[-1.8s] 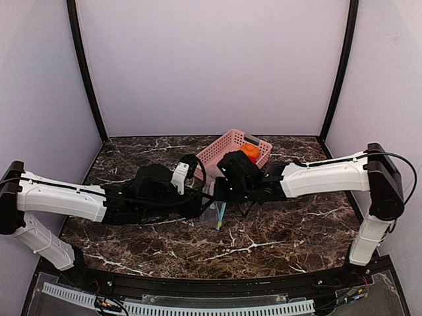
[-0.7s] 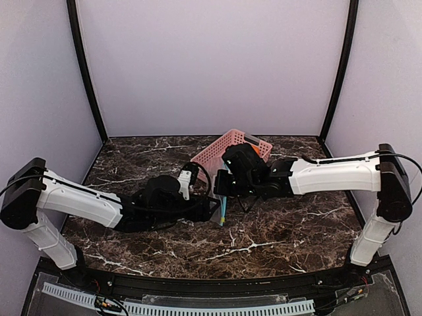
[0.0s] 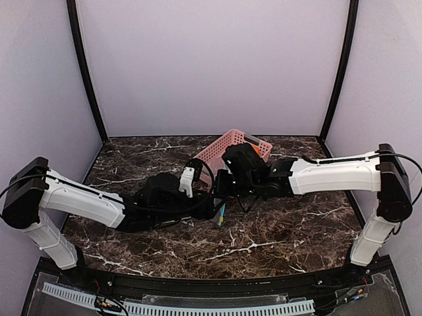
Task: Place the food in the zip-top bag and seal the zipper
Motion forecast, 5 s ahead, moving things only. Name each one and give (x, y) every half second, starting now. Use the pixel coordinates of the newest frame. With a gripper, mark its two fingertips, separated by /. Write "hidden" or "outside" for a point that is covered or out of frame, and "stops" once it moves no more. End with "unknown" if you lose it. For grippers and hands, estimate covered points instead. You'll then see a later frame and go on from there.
clear zip-top bag with blue zipper: (216, 193) (217, 192) (218, 191) (214, 193) (202, 193) (183, 183) (175, 182) stops
left gripper: (224, 199)/(222, 204) (221, 196)/(219, 201) (216, 194)/(214, 198) (206, 190)/(206, 193) (193, 181)/(193, 184) (178, 177)/(176, 180) (171, 178)/(170, 180) stops
right gripper: (216, 185)/(216, 189) (217, 184)/(217, 188) (219, 185)/(219, 189) (221, 188)/(221, 192) (217, 190)/(218, 195) (207, 177)/(220, 189) (226, 162)/(238, 171) (234, 154)/(243, 160) (234, 157)/(246, 161) (236, 163)/(252, 165) (236, 165)/(254, 167)

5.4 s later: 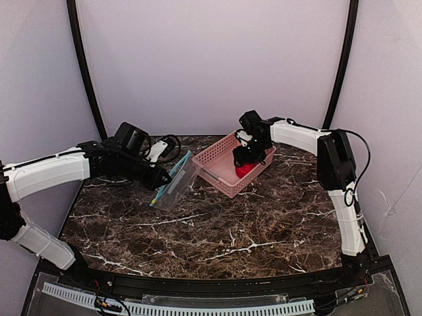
clear zip-top bag with blue zipper: (176, 182) (178, 182) (182, 187) (186, 193) (185, 197) (178, 198) (172, 200) (185, 205) (198, 209) (205, 210) (205, 207)
red round fruit: (245, 168) (245, 142) (231, 163) (206, 178) (192, 184) (197, 188) (202, 193) (208, 189) (215, 191) (217, 200) (224, 194)
left gripper: (172, 179)/(171, 181) (173, 178)/(172, 181) (176, 184)/(175, 186) (183, 192)/(181, 194) (185, 198)/(184, 200) (187, 195)/(186, 197) (189, 191)/(188, 194) (198, 195)/(196, 198) (208, 198)/(207, 201) (214, 196)/(213, 199) (211, 196)/(211, 199)
right gripper: (236, 165)/(253, 168) (237, 134)/(250, 140) (223, 154)/(238, 163) (200, 166)/(213, 176) (187, 171)/(199, 182) (191, 176)/(202, 187) (194, 181)/(206, 191) (201, 177)/(212, 188) (209, 179)/(219, 191) (213, 192)/(221, 202) (219, 187)/(226, 196)

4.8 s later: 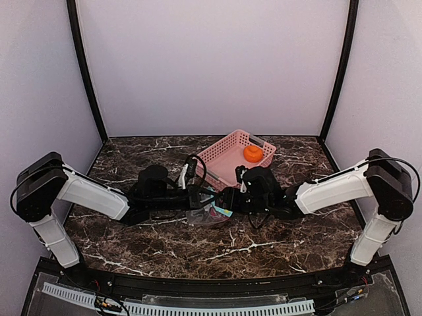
clear zip-top bag with blue zipper: (208, 210) (201, 205) (194, 200) (188, 202) (188, 200) (188, 198) (187, 199) (186, 188) (191, 189) (200, 204) (205, 213)
red round fruit: (219, 205) (230, 181) (239, 159) (230, 167) hidden hidden hidden hidden hidden hidden hidden
left gripper: (217, 195)/(216, 197) (205, 198)/(204, 201) (193, 201)/(192, 204) (186, 201)/(185, 204) (186, 198)/(186, 201) (188, 196)/(187, 199) (189, 195)/(188, 198) (181, 182)/(180, 184) (177, 188)/(176, 190) (186, 197)/(184, 200) (194, 187)/(188, 193)
right gripper: (215, 198)/(222, 207) (223, 173)/(231, 184) (231, 150)/(240, 161) (229, 152)/(236, 162) (203, 169)/(212, 178) (191, 181)/(198, 189) (189, 187)/(193, 195) (194, 185)/(196, 190) (200, 186)/(201, 191) (200, 200)/(203, 204) (202, 208)/(205, 212)

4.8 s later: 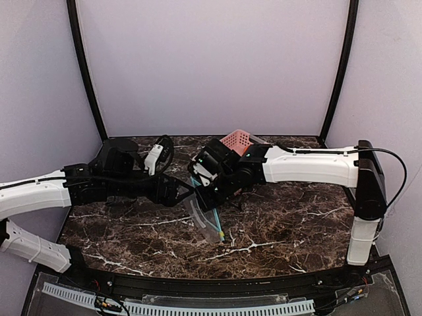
clear zip-top bag with blue zipper: (204, 213) (205, 214) (203, 214) (203, 213) (204, 213) (202, 213) (199, 213) (196, 213) (189, 212) (178, 212) (182, 208)
left gripper: (194, 189)/(189, 195) (192, 183)/(187, 189) (191, 180)/(188, 185) (193, 183)/(189, 189) (195, 186)/(191, 192) (194, 190)/(191, 194) (191, 189)/(189, 192) (183, 188)/(182, 191) (173, 189)/(172, 191) (167, 187)/(166, 189) (168, 190)/(167, 193)
right gripper: (201, 207)/(204, 211) (203, 210)/(206, 213) (202, 210)/(206, 213) (202, 209)/(205, 212) (202, 208)/(205, 211) (201, 209)/(205, 212) (201, 210)/(204, 213) (199, 208)/(206, 212) (195, 208)/(206, 213) (192, 214)/(200, 217) (196, 215)/(203, 218)

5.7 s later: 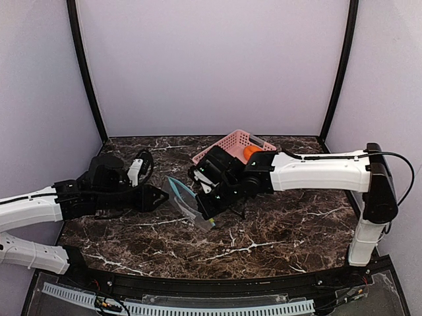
clear zip-top bag with blue zipper: (189, 203) (191, 206) (193, 206) (195, 205) (195, 205) (193, 204) (187, 204) (181, 208) (181, 211) (183, 211) (185, 211)
left gripper: (169, 196)/(167, 198) (175, 187)/(172, 192) (176, 183)/(176, 192) (176, 180)/(179, 193) (176, 182)/(179, 193) (177, 188)/(176, 191) (174, 188)/(173, 191) (168, 193)/(167, 196) (165, 196)/(164, 199) (168, 197)/(166, 199) (170, 197)/(168, 199)
right gripper: (203, 217)/(206, 219) (206, 217)/(209, 220) (206, 217)/(210, 220) (206, 217)/(210, 219) (206, 217)/(210, 219) (206, 217)/(210, 220) (204, 215)/(209, 218) (196, 200)/(207, 206) (214, 172)/(224, 175) (218, 169)/(230, 172) (217, 174)/(231, 177)

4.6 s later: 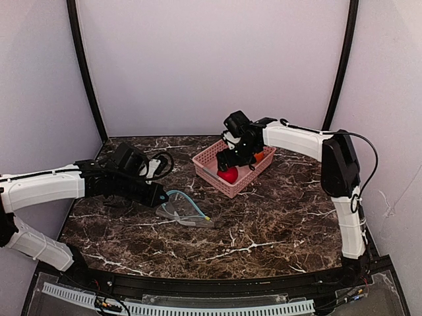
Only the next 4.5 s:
clear zip-top bag with blue zipper: (183, 211) (185, 211) (185, 211) (188, 212) (192, 215) (194, 220) (192, 217) (189, 215) (188, 214) (186, 213)
red round fruit: (228, 174) (228, 174) (228, 168) (221, 153) (191, 195) (185, 208) (190, 211) (193, 212) (191, 212) (189, 213)
left gripper: (168, 197)/(167, 199) (170, 197)/(168, 199) (170, 197)/(169, 200) (173, 199)/(172, 201) (176, 202)/(175, 205) (175, 206)/(173, 209) (177, 206)/(176, 208) (177, 203)/(175, 205) stops
right gripper: (219, 169)/(231, 172) (217, 174)/(231, 177) (218, 168)/(231, 172) (214, 150)/(224, 159) (184, 194)/(197, 202) (177, 206)/(191, 214) (181, 211)/(193, 220) (184, 213)/(194, 222) (183, 210)/(193, 219) (182, 208)/(192, 218)

